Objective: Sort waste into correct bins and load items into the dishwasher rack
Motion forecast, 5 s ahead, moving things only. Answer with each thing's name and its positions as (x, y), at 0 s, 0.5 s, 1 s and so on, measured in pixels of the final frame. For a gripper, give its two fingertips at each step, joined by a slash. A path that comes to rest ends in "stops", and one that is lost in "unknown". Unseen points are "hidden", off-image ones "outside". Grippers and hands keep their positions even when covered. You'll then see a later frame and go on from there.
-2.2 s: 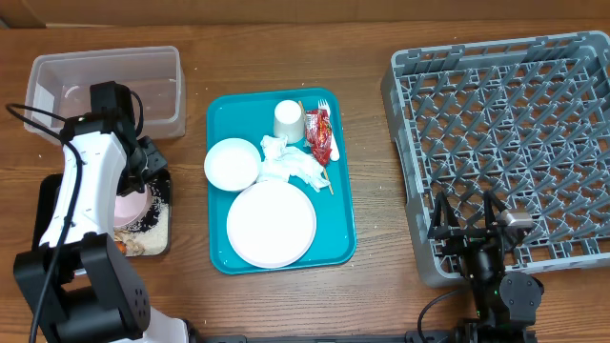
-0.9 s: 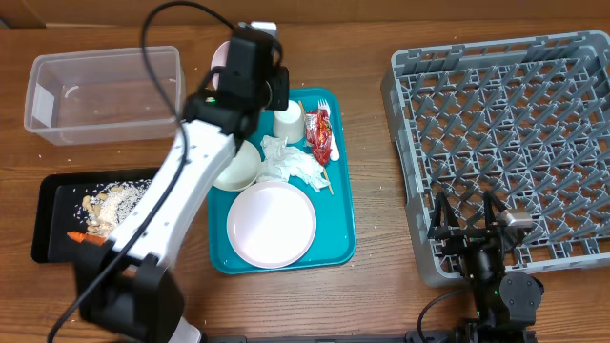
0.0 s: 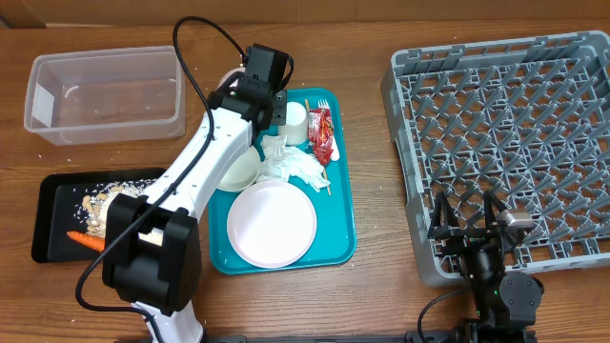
pink bowl: (241, 91) hidden (240, 102) (241, 99) (241, 99) hidden hidden hidden hidden (241, 112) (242, 113)
robot's left gripper: (254, 102)/(269, 103) (244, 90)/(280, 91) (245, 95)/(249, 94) (246, 115)/(246, 115) (247, 114)/(247, 114) (246, 128)/(246, 128) (238, 120)/(270, 116) (279, 162)/(318, 164) (286, 156)/(299, 156) (286, 163)/(286, 163) (231, 99)/(232, 99)

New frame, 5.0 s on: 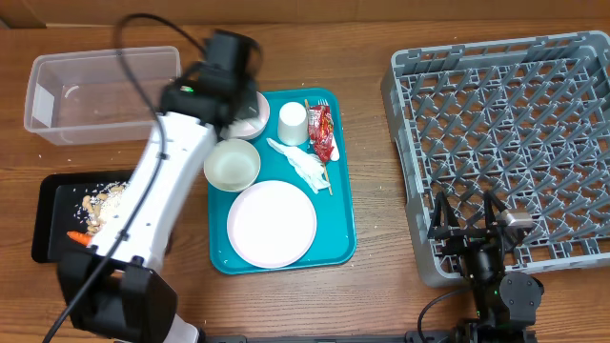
crumpled white napkin: (301, 165) (301, 165) (301, 165) (301, 165) (301, 165) (301, 165) (301, 167) hidden hidden (102, 116) (102, 116)
robot's left gripper: (231, 99)/(232, 99) (92, 90)/(123, 65) (171, 97)/(207, 73) (293, 150)/(334, 142) (305, 171)/(335, 160) (311, 175)/(322, 171) (310, 182)/(310, 182) (230, 106)/(230, 106) (98, 113)/(123, 72) (205, 111)/(246, 86) (307, 161)/(348, 153)

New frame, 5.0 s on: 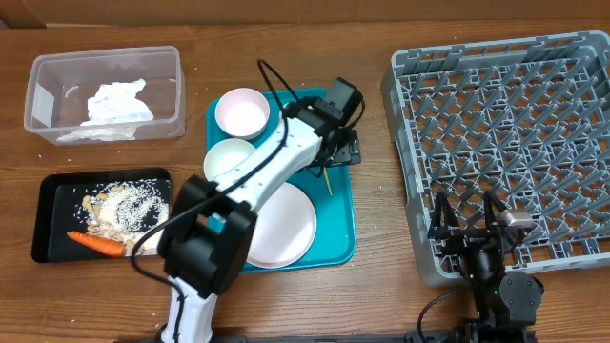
robot's left gripper: (307, 161)/(348, 153) (307, 149)/(334, 141) (316, 151)/(317, 151) (313, 109)/(313, 109) (141, 57)/(141, 57) (101, 125)/(127, 84) (74, 159)/(107, 112) (63, 171)/(84, 120) stops
robot's right gripper: (439, 194)/(486, 193) (439, 194)/(486, 193) (439, 194)/(486, 193) (439, 194)/(486, 193) (439, 194)/(486, 193) (439, 194)/(486, 193) (439, 194)/(486, 193) (439, 194)/(486, 193) (444, 196)/(446, 190) (471, 194)/(464, 183) (438, 97)/(473, 96)

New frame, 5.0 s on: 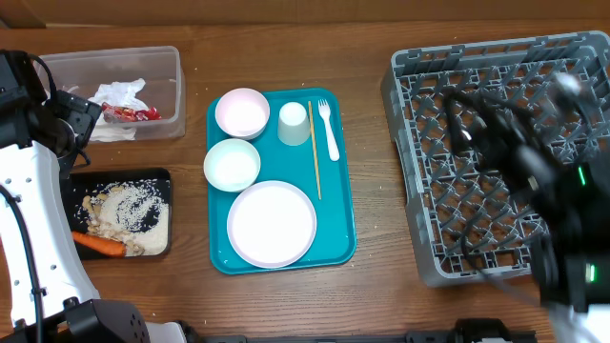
white cup: (293, 123) (293, 123) (293, 123) (293, 122) (317, 97) (423, 78) (519, 107) (510, 115) stops
robot's right gripper: (438, 97)/(473, 96) (279, 94)/(326, 82) (276, 113)/(317, 102) (275, 126)/(314, 115) (285, 115)/(305, 110) (475, 36)/(508, 45) (517, 77)/(565, 99) (376, 74)/(419, 76) (265, 200)/(305, 186) (295, 223)/(326, 211) (326, 214)/(327, 214)

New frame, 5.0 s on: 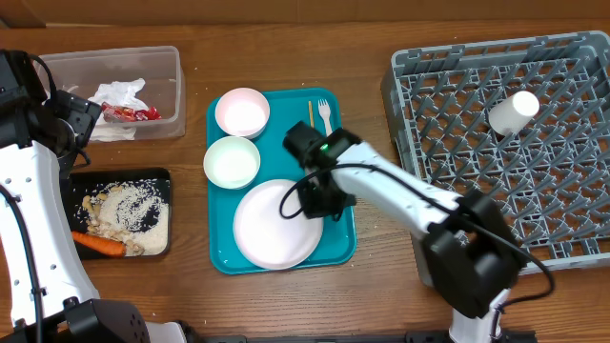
pale pink plate: (278, 224) (409, 112) (467, 82) (476, 88) (481, 91) stops
white bowl: (232, 162) (232, 162) (232, 162) (232, 162) (232, 162) (232, 162) (232, 162) (255, 172) (272, 177) stops
robot's right gripper: (326, 214)/(327, 214) (478, 116)/(478, 116) (548, 67)/(548, 67) (532, 81)/(539, 81) (379, 96)/(425, 73) (238, 175)/(266, 140) (248, 166)/(277, 151) (274, 179)/(294, 170) (278, 148)/(322, 132) (248, 193)/(281, 177) (249, 208)/(276, 191)

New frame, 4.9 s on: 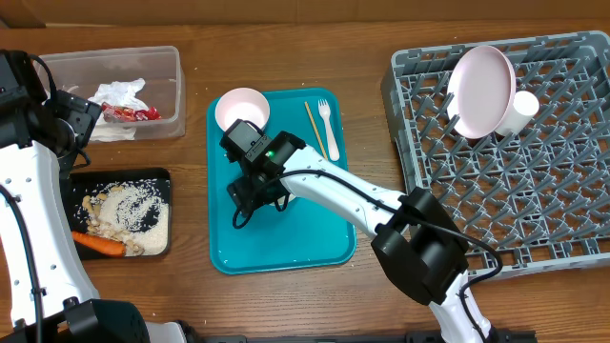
white bowl: (275, 178) hidden (276, 180) (287, 172) (333, 141) (506, 96) (550, 116) (529, 125) (512, 129) (513, 135) (518, 148)
robot's right gripper: (247, 208)/(275, 190) (258, 215)/(282, 199) (259, 205)/(278, 194) (267, 204)/(275, 199) (322, 133)/(323, 133) (505, 90)/(505, 90) (563, 113)/(563, 113) (543, 125)/(543, 125) (524, 127)/(524, 127) (529, 126)/(529, 126) (585, 153)/(587, 158)

